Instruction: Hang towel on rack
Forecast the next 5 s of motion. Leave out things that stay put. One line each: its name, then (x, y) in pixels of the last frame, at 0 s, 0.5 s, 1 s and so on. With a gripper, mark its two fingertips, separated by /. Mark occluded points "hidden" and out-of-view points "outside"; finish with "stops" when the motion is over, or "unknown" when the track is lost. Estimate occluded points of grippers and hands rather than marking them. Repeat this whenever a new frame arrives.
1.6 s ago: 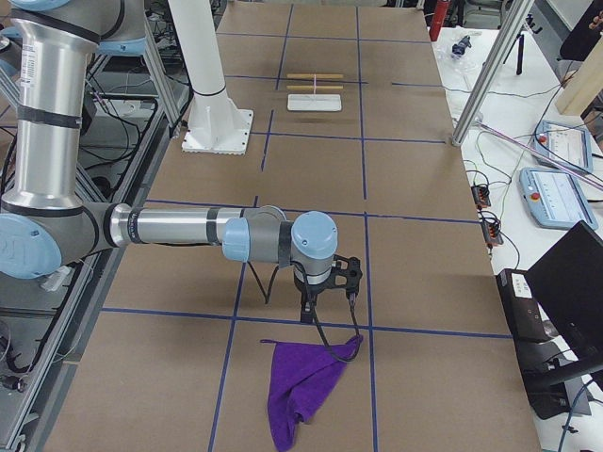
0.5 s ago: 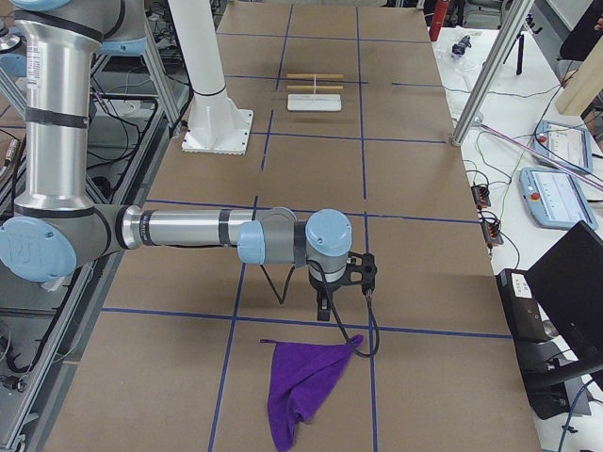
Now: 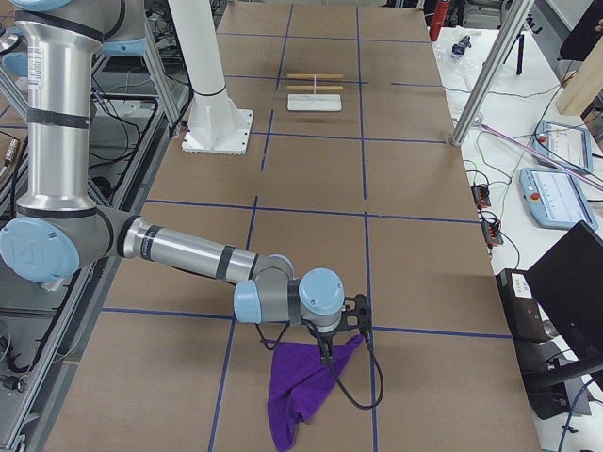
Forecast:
purple towel: (303, 381) (303, 381) (303, 381) (303, 382) (308, 378) (317, 368) (337, 341) (376, 274) (386, 208) (373, 150) (355, 113)
robot's left gripper: outside outside outside outside outside outside outside outside outside (377, 3)/(371, 10) (381, 32)/(380, 35)
robot's right gripper: (315, 340)/(323, 375) (307, 359)/(318, 392) (301, 363)/(312, 396) (297, 366)/(308, 398) (300, 371)/(307, 392) (312, 368)/(313, 371) (344, 328)/(345, 330) (388, 257)/(390, 260) (396, 183)/(397, 185) (385, 125)/(386, 127) (355, 98)/(357, 99)

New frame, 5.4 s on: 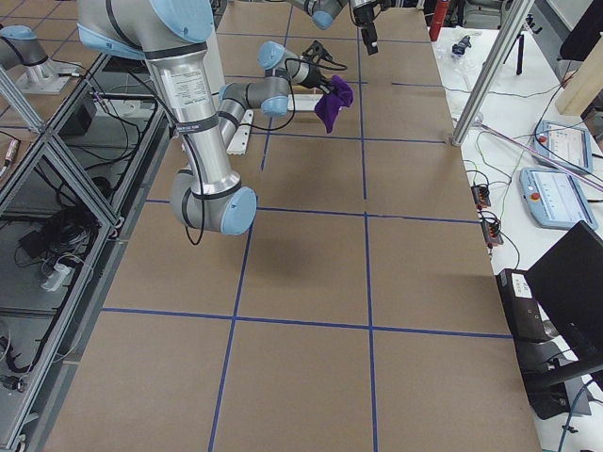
purple towel: (333, 102) (331, 99) (328, 97) (327, 95) (327, 93) (328, 93) (334, 100) (336, 100) (332, 91) (326, 80) (321, 75)
robot's left gripper: (372, 56)/(376, 55) (353, 76)/(361, 73) (345, 89)/(353, 87) (341, 94)/(348, 92) (342, 95)/(343, 95) (342, 92)/(342, 92) (345, 88)/(345, 88) (344, 82)/(344, 82) (348, 68)/(348, 68) (347, 50)/(347, 50) (327, 51)/(327, 51)
robot's right gripper: (336, 90)/(337, 91) (329, 86)/(330, 87) (329, 84)/(330, 85) (329, 83)/(330, 84) (329, 83)/(330, 84) (328, 79)/(330, 81) (316, 82)/(326, 94) (298, 114)/(311, 130) (309, 153)/(318, 173) (320, 194)/(329, 216) (322, 227)/(329, 252)

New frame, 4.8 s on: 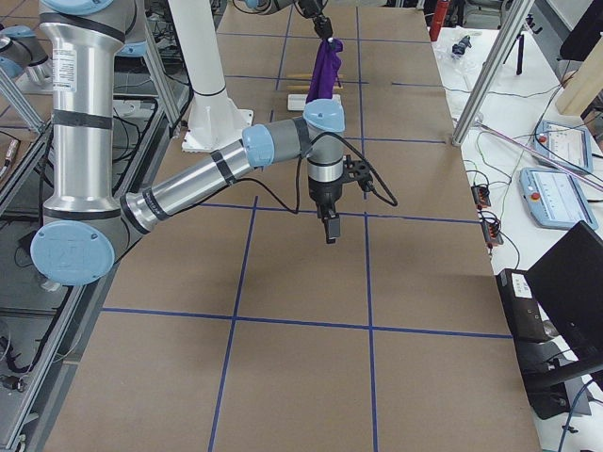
purple towel: (323, 74) (319, 76) (315, 78) (311, 79) (311, 80) (311, 82) (310, 91) stops
robot's left gripper: (336, 51)/(336, 51) (324, 52)/(325, 52) (323, 52)/(323, 53) (320, 48)/(320, 48) (321, 51)/(321, 51) (321, 53)/(321, 54) (318, 47)/(322, 59) (322, 41)/(322, 57) (340, 27)/(335, 42) (358, 13)/(351, 25) outside/(352, 6)
robot's right gripper: (322, 217)/(331, 240) (321, 232)/(327, 258) (322, 234)/(327, 261) (326, 234)/(333, 261) (327, 236)/(333, 262) (327, 235)/(334, 262) (327, 236)/(334, 262) (326, 236)/(333, 263) (325, 232)/(331, 260) (323, 240)/(327, 268) (323, 265)/(327, 297)

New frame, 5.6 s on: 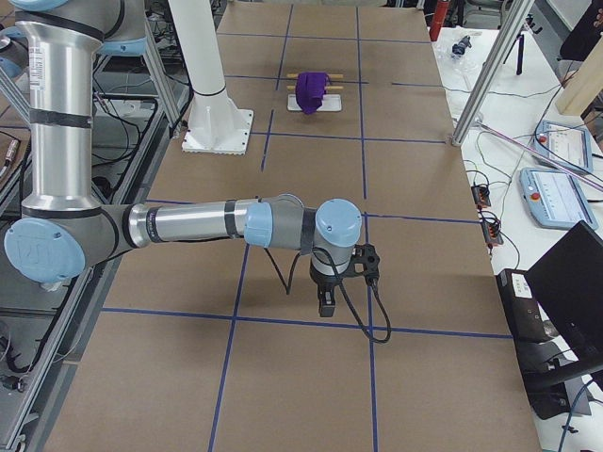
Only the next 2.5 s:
robot's right gripper: (321, 277)/(323, 310) (319, 279)/(321, 313) (314, 290)/(314, 324) (316, 293)/(316, 327) (321, 294)/(320, 329) (322, 294)/(321, 328)

